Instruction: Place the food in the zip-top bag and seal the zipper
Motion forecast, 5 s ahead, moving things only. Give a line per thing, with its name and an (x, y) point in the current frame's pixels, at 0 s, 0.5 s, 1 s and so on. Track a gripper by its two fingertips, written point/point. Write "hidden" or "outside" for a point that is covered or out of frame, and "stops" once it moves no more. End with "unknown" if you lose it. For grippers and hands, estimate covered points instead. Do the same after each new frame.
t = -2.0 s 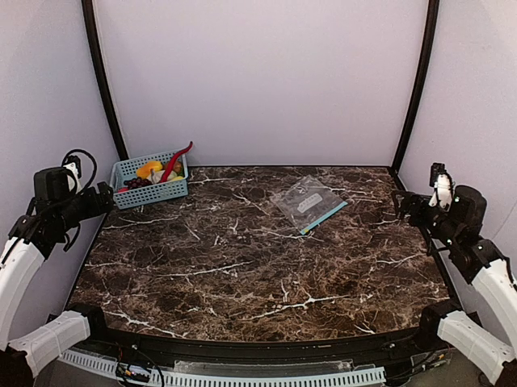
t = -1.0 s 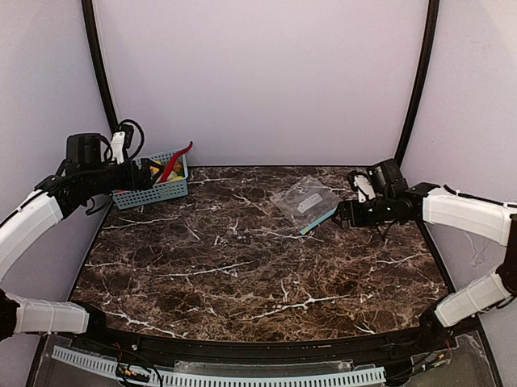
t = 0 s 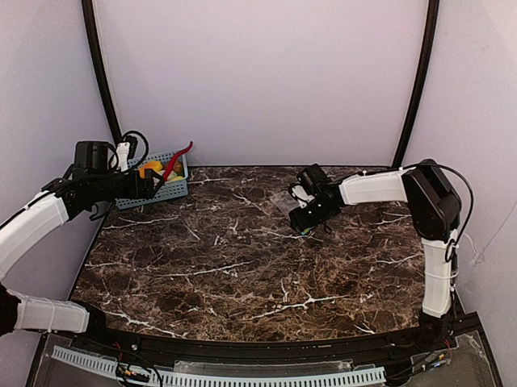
clear zip-top bag with blue zipper: (309, 203) (309, 203) (305, 202) (282, 202) (256, 238) (241, 253) (240, 255) (237, 240) (241, 247) stops
left gripper: (162, 187)/(165, 178) (164, 189)/(166, 181) (165, 189)/(167, 183) (202, 208)/(203, 196) (237, 234)/(231, 196) (235, 248)/(231, 221) (235, 241)/(233, 233) (228, 220)/(227, 217) (230, 223)/(229, 220) stops
right gripper: (296, 231)/(291, 223) (299, 231)/(296, 227) (302, 231)/(300, 229) (297, 220)/(295, 216) (284, 244)/(283, 240) (277, 248)/(275, 244) (276, 244)/(275, 240) (287, 218)/(297, 202) (288, 220)/(294, 208) (290, 226)/(293, 216) (289, 230)/(290, 224)

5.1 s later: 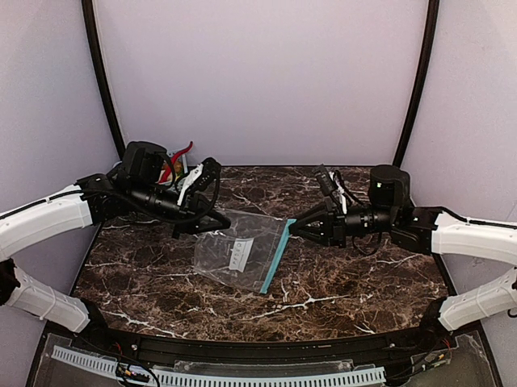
clear zip-top bag with blue zipper: (242, 250) (244, 249) (248, 243) (245, 264) (241, 270) (237, 271) (229, 270) (230, 270) stops
left gripper: (230, 224)/(229, 221) (230, 222)/(228, 212) (231, 218)/(224, 188) (247, 229)/(244, 194) (247, 239)/(247, 213) (250, 237)/(251, 226) (251, 235)/(251, 231) (251, 234)/(251, 231) (250, 232)/(250, 229) stops
right gripper: (289, 231)/(289, 227) (289, 228)/(289, 224) (288, 223)/(288, 219) (263, 240)/(263, 236) (255, 244)/(255, 240) (254, 245)/(254, 241) (254, 245)/(254, 241) (254, 246)/(254, 242) (254, 244)/(254, 240) (255, 246)/(255, 242) (257, 249)/(257, 245)

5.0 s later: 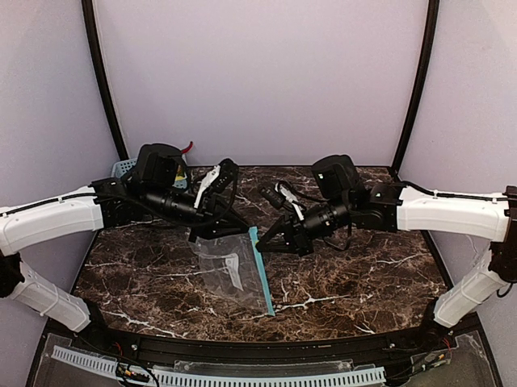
clear zip-top bag with blue zipper: (233, 268) (237, 272) (232, 274) (228, 275) (228, 270) (230, 263) (231, 255) (229, 250) (224, 246) (216, 243) (213, 241)
left gripper: (248, 230)/(248, 226) (253, 241)/(254, 231) (254, 239)/(254, 234) (254, 236)/(254, 232) (251, 231)/(251, 228) (247, 225)/(247, 222) (241, 217)/(241, 214) (235, 209)/(235, 206) (228, 202)/(228, 199) (221, 194)/(221, 191) (218, 192)/(218, 189)
right gripper: (257, 248)/(257, 244) (258, 251)/(258, 247) (258, 251)/(258, 247) (258, 251)/(258, 247) (257, 250)/(257, 246) (259, 254)/(259, 250) (261, 258)/(261, 254) (262, 260)/(262, 256) (262, 266)/(262, 262) (262, 274)/(262, 270) (263, 271)/(265, 265)

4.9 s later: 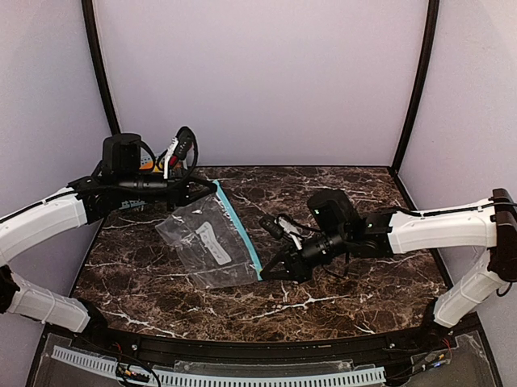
clear zip-top bag with blue zipper: (212, 240) (219, 242) (222, 251) stops
left gripper: (217, 189)/(217, 186) (225, 201)/(225, 198) (229, 212)/(229, 209) stops
right gripper: (261, 277)/(261, 273) (271, 248)/(280, 234) (266, 246)/(275, 233) (261, 253)/(269, 240) (259, 255)/(267, 242) (258, 254)/(265, 241) (257, 251)/(264, 237) (256, 253)/(263, 239) (256, 253)/(261, 241) (254, 248)/(254, 244) (254, 248)/(254, 244)

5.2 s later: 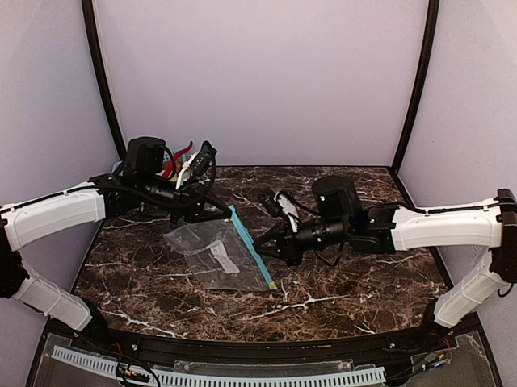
clear zip-top bag with blue zipper: (221, 253) (250, 238) (283, 236) (299, 237) (289, 238) (287, 239) (287, 239) (285, 238) (276, 231) (271, 231) (270, 233)
left gripper: (231, 215)/(231, 212) (225, 204)/(220, 187) (233, 214)/(230, 204) (245, 227)/(245, 223) (257, 229)/(257, 224) (263, 230)/(263, 224) (264, 232)/(264, 228) (263, 234)/(263, 231) (249, 231)/(249, 228) (252, 230)/(252, 227) (259, 229)/(259, 226)
right gripper: (254, 248)/(254, 244) (275, 235)/(274, 231) (285, 236)/(284, 233) (282, 239)/(281, 236) (271, 239)/(270, 236) (269, 240)/(268, 237) (270, 240)/(269, 236) (272, 237)/(272, 234) (284, 228)/(283, 224) (285, 228)/(284, 221) (274, 234)/(271, 224)

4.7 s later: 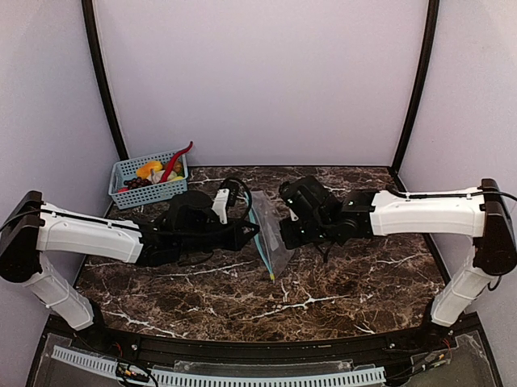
clear zip-top bag with blue zipper: (271, 233) (270, 232) (270, 232) (271, 232) (273, 231) (271, 224) (271, 235) (287, 245) (277, 249) stops
left gripper: (259, 230)/(259, 227) (259, 229)/(259, 226) (259, 229)/(259, 226) (260, 230)/(260, 227) (260, 232)/(260, 228) (246, 232)/(246, 229) (247, 237)/(247, 234) (253, 242)/(253, 239) stops
right gripper: (282, 232)/(280, 223) (268, 235)/(264, 226) (266, 243)/(262, 231) (269, 242)/(266, 231) (272, 235)/(270, 228) (286, 226)/(285, 221) (280, 225)/(278, 220) (269, 250)/(261, 236) (272, 249)/(263, 236) (258, 257)/(251, 247) (255, 253)/(250, 245)

